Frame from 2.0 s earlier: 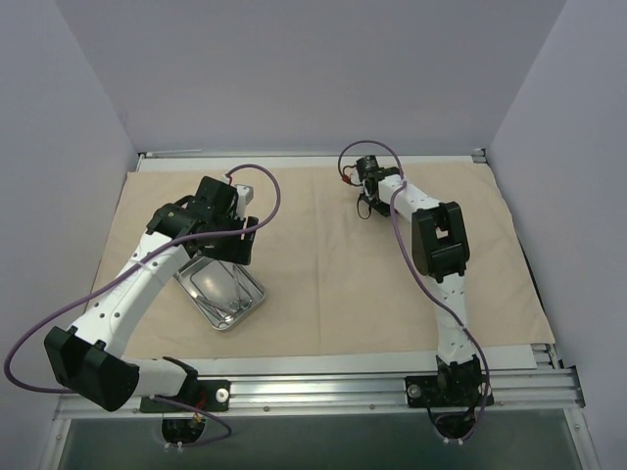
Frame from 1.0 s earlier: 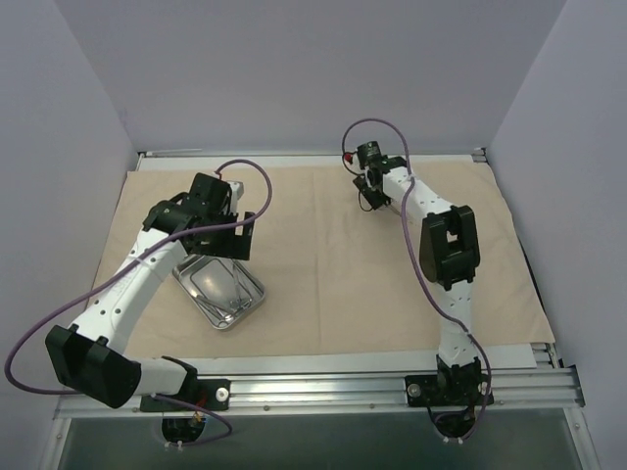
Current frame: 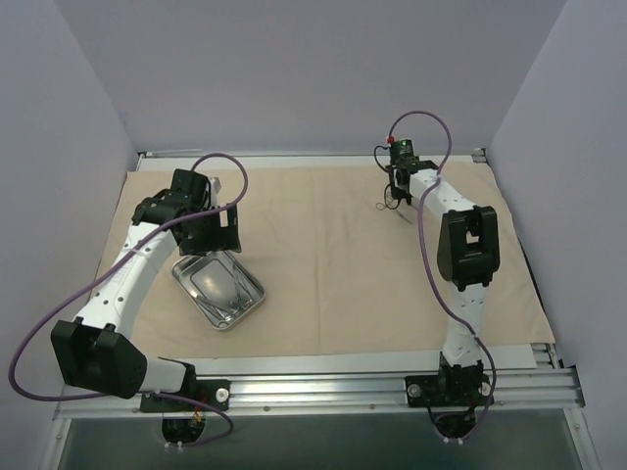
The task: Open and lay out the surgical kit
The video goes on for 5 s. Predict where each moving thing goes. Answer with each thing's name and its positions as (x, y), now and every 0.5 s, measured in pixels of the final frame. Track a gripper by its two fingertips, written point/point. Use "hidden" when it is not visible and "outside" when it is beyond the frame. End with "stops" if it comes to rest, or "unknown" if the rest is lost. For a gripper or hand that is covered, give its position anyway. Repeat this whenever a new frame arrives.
steel surgical scissors: (237, 288) (237, 288) (237, 288) (235, 287) (229, 285) (224, 282) (222, 282) (224, 281) (217, 278) stops
robot's left gripper: (207, 253)/(239, 249) (209, 283)/(231, 277) (227, 298)/(239, 295) (227, 297)/(241, 293) (214, 294)/(226, 290) (211, 289)/(232, 281) (212, 273)/(227, 267) (220, 267)/(220, 267) (210, 257)/(210, 257) stops
robot's right gripper: (401, 196)/(404, 196) (362, 190)/(365, 189) (360, 207)/(364, 207) (364, 209)/(368, 208) (365, 209)/(369, 208) (365, 208)/(369, 208) (365, 209)/(368, 208) (365, 209)/(368, 208) (346, 211)/(349, 210) (294, 219)/(304, 213) (233, 262)/(241, 255)

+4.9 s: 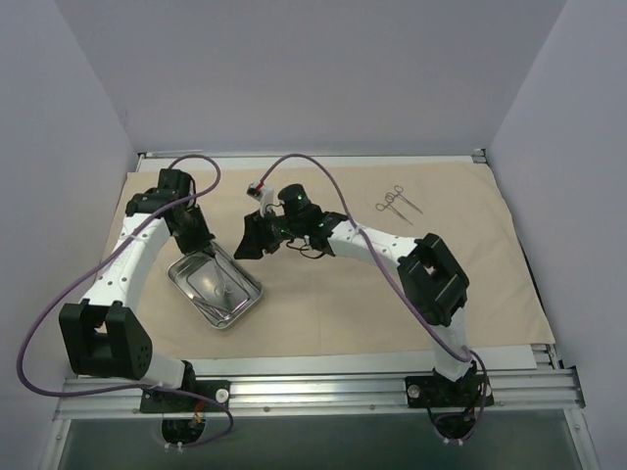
steel surgical scissors: (219, 275) (221, 275) (229, 273) (265, 254) (298, 205) (312, 188) (311, 190) (309, 212) (311, 248) (313, 271) hidden
robot's left gripper: (213, 252)/(213, 252) (216, 253)/(216, 253) (219, 254)/(219, 254) (221, 238)/(243, 228) (282, 227)/(297, 224) (299, 212)/(308, 212) (306, 215)/(306, 215) (299, 236)/(299, 236) (304, 276)/(304, 276) (310, 290)/(310, 290) (313, 297)/(313, 297)
robot's right gripper: (236, 255)/(245, 248) (221, 265)/(229, 260) (220, 273)/(222, 272) (260, 251)/(262, 250) (307, 178)/(308, 178) (306, 182)/(307, 183) (306, 183)/(307, 183) (319, 209)/(337, 195) (344, 246)/(342, 219) (333, 273)/(322, 249) (338, 275)/(329, 260)

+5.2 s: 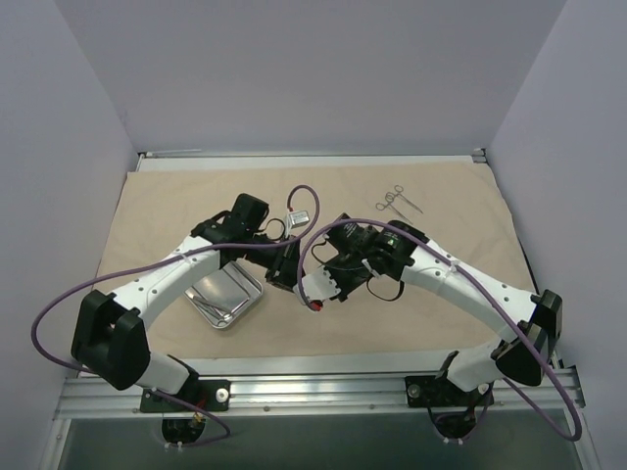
steel surgical scissors: hidden (348, 245) (366, 220) (376, 214) (380, 220) stops
robot's left gripper: (313, 294)/(314, 294) (265, 259)/(278, 247) (255, 259)/(271, 246) (255, 264)/(271, 250) (256, 262)/(271, 248) (256, 261)/(271, 247) (257, 258)/(272, 245) (257, 259)/(272, 245) (257, 259)/(272, 245) (257, 258)/(272, 244) (233, 258)/(256, 246)
robot's right gripper: (341, 276)/(337, 271) (365, 252)/(365, 246) (373, 213)/(377, 209) (385, 223)/(389, 219) (388, 231)/(391, 227) (387, 229)/(391, 225) (387, 229)/(390, 225) (387, 230)/(390, 226) (386, 230)/(390, 225) (386, 230)/(391, 224) (364, 190)/(380, 180)

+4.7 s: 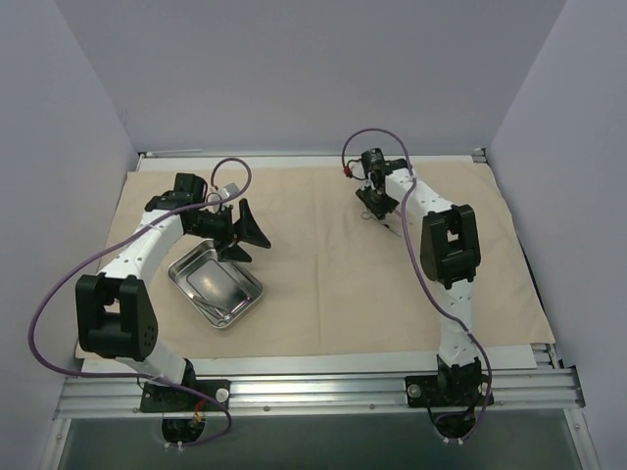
slim steel tweezers: (211, 306) (211, 306) (211, 306) (211, 306) (211, 306) (214, 302) (228, 282) (262, 247) (277, 240) (298, 231) (349, 229)
robot's left gripper: (252, 258)/(270, 244) (223, 263)/(248, 251) (218, 280)/(240, 270) (210, 302)/(229, 288) (217, 309)/(230, 296) (226, 309)/(232, 303) (228, 277)/(228, 277) (263, 249)/(263, 249) (280, 250)/(280, 250) (268, 249)/(285, 244) (239, 247)/(257, 243)
robot's right gripper: (382, 218)/(389, 211) (323, 193)/(347, 180) (310, 202)/(346, 190) (313, 207)/(348, 194) (314, 211)/(349, 197) (316, 214)/(350, 198) (308, 209)/(343, 197) (278, 213)/(300, 213) (267, 222)/(282, 223) (283, 218)/(287, 218) (337, 221)/(339, 218)

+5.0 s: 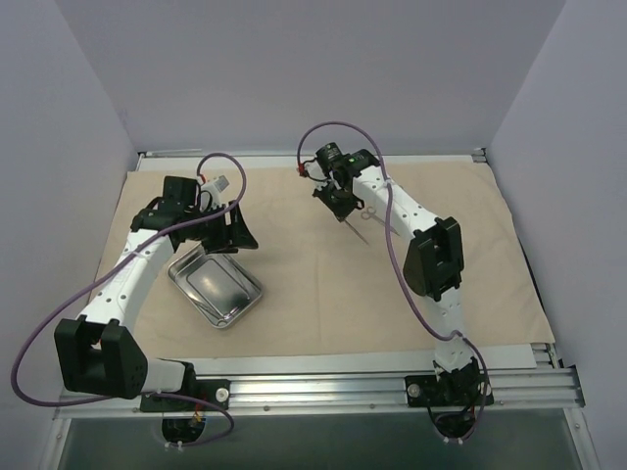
slim steel tweezers: (353, 229) (367, 241) stops
robot's left gripper: (239, 249)/(257, 244) (235, 252)/(253, 247) (234, 251)/(252, 246) (233, 253)/(250, 246) (227, 260)/(244, 250) (222, 279)/(235, 273) (225, 287)/(242, 281) (227, 290)/(246, 285) (231, 290)/(231, 290) (225, 279)/(235, 276) (235, 282)/(247, 277)
robot's right gripper: (339, 221)/(342, 219) (359, 236)/(361, 233) (359, 237)/(361, 234) (358, 237)/(362, 231) (346, 234)/(358, 222) (332, 219)/(349, 207) (339, 232)/(356, 221) (344, 229)/(362, 218) stops

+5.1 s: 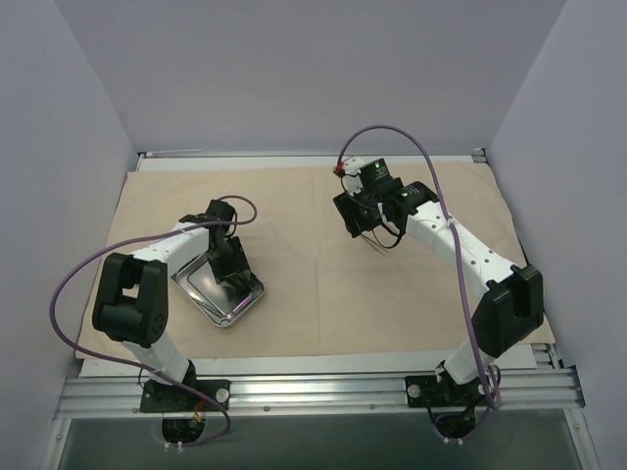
slim steel tweezers: (238, 277) (238, 277) (232, 280) (239, 258) (263, 234) (279, 222) (303, 225) (351, 236) (360, 250) stops
robot's left gripper: (235, 285)/(249, 279) (241, 288)/(248, 284) (236, 287)/(236, 287) (236, 274)/(236, 274) (267, 246)/(267, 246) (283, 240)/(283, 240) (263, 245)/(276, 240) (224, 264)/(241, 257) (220, 272)/(237, 265) (218, 272)/(235, 265) (207, 283)/(225, 273)
robot's right gripper: (349, 228)/(366, 217) (350, 229)/(366, 218) (348, 230)/(365, 219) (315, 224)/(330, 216) (275, 224)/(285, 222) (275, 217)/(279, 217) (287, 204)/(290, 204) (352, 238)/(355, 236) (354, 246)/(357, 244) (352, 251)/(358, 245) (339, 243)/(353, 233)

